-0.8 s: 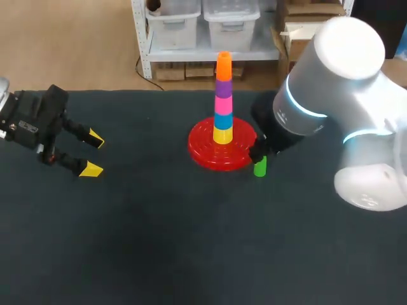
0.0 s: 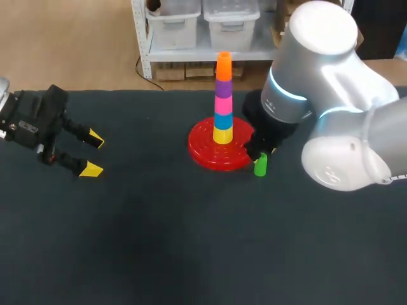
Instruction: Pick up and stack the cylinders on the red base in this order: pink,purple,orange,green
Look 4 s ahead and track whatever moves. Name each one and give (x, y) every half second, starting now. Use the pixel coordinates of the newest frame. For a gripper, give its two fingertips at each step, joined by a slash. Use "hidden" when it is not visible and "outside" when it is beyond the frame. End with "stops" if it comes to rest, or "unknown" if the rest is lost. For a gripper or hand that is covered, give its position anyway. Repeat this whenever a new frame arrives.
green cylinder: (260, 165) (272, 142) (260, 106) (249, 70) (237, 34) (223, 38) (227, 41) (225, 47) (224, 49)
robot's right gripper: (255, 160)/(268, 152) (263, 135)/(270, 131) (268, 61)/(275, 56) (238, 29)/(244, 23) (228, 23)/(233, 17) (214, 28)/(218, 23) (218, 32)/(222, 27) (216, 38)/(220, 33) (214, 40)/(218, 35)

